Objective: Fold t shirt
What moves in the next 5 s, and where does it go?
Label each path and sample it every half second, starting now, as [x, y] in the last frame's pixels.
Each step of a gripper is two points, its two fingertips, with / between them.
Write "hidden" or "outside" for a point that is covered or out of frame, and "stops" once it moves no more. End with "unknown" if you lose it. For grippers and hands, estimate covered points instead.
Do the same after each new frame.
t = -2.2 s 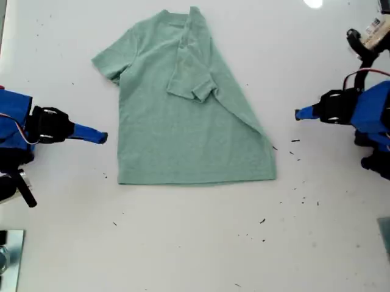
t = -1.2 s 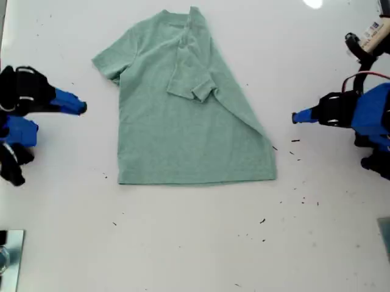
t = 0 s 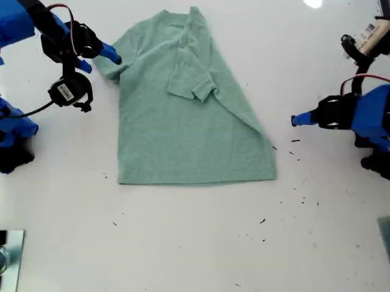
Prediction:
green t-shirt: [181, 109] [179, 110] [173, 103] [173, 101] [177, 105] [181, 109] [182, 110] [182, 110] [182, 110] [184, 110] [188, 111]
robot's left gripper: [103, 65]/[121, 60] [104, 68]/[105, 67] [102, 4]/[102, 4] [148, 23]/[148, 23] [192, 32]/[209, 31] [123, 29]/[132, 25] [103, 106]/[103, 106] stops
robot's right gripper: [299, 121]/[297, 121] [299, 121]/[297, 121] [299, 121]/[297, 121] [299, 122]/[297, 122] [299, 124]/[296, 124] [299, 124]/[296, 124] [299, 124]/[297, 124] [289, 109]/[287, 109] [263, 110]/[242, 124] [267, 136]/[250, 144] [270, 145]/[269, 146]

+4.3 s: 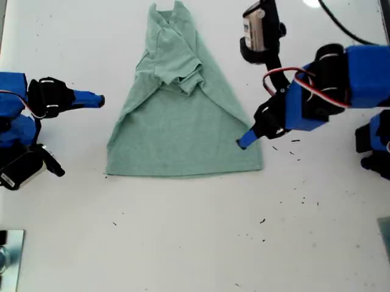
robot's left gripper: [104, 107]/[104, 107] [104, 107]/[104, 107] [104, 106]/[104, 106] [104, 106]/[104, 106] [104, 106]/[104, 106] [104, 106]/[104, 106] [104, 106]/[104, 106] [103, 119]/[103, 119] [98, 133]/[98, 133] [117, 141]/[135, 144] [119, 140]/[132, 143]
robot's right gripper: [265, 124]/[245, 135] [268, 145]/[256, 149] [270, 143]/[269, 143] [271, 127]/[269, 128] [210, 148]/[207, 150] [226, 136]/[214, 144] [292, 116]/[290, 117] stops

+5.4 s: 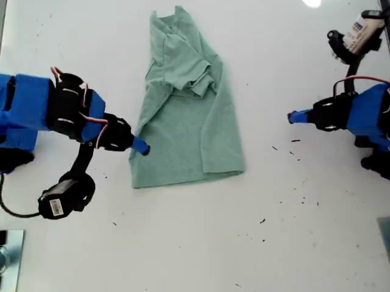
green t-shirt: [185, 111] [176, 110] [179, 102] [192, 100] [197, 102] [197, 102] [197, 102] [197, 102] [197, 102] [197, 123] [195, 139]
robot's left gripper: [124, 146]/[145, 151] [125, 147]/[125, 147] [132, 123]/[132, 123] [213, 147]/[223, 150] [186, 97]/[199, 99] [103, 116]/[104, 116] [133, 131]/[135, 131] [170, 156]/[190, 165] [181, 164]/[197, 172] [190, 175]/[190, 176] [193, 223]/[193, 223]
robot's right gripper: [294, 117]/[292, 117] [294, 117]/[293, 118] [294, 117]/[293, 118] [295, 118]/[293, 118] [295, 117]/[293, 118] [294, 118]/[293, 118] [279, 125]/[275, 127] [252, 141]/[228, 154] [238, 154]/[221, 163] [228, 164]/[227, 165] [232, 199]/[231, 201]

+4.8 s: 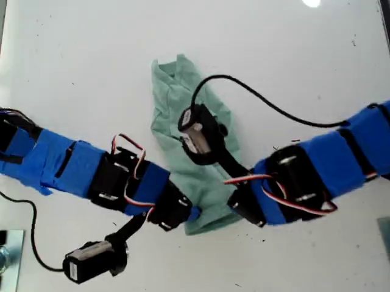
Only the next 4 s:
green t-shirt: [197, 144] [191, 132] [190, 110] [188, 109] [188, 109] [188, 109] [188, 109] [190, 105] [190, 104]
robot's left gripper: [194, 213]/[194, 213] [193, 195]/[194, 195] [176, 75]/[191, 70] [98, 65]/[102, 58] [103, 116]/[103, 116] [104, 118]/[104, 118] [104, 118]/[106, 118] [105, 121]/[106, 121] [105, 121]/[106, 121]
robot's right gripper: [235, 195]/[234, 197] [214, 152]/[213, 153] [225, 38]/[206, 37] [316, 40]/[303, 35] [296, 113]/[294, 114] [217, 144]/[216, 145] [195, 122]/[194, 123] outside [278, 81]/[276, 81]

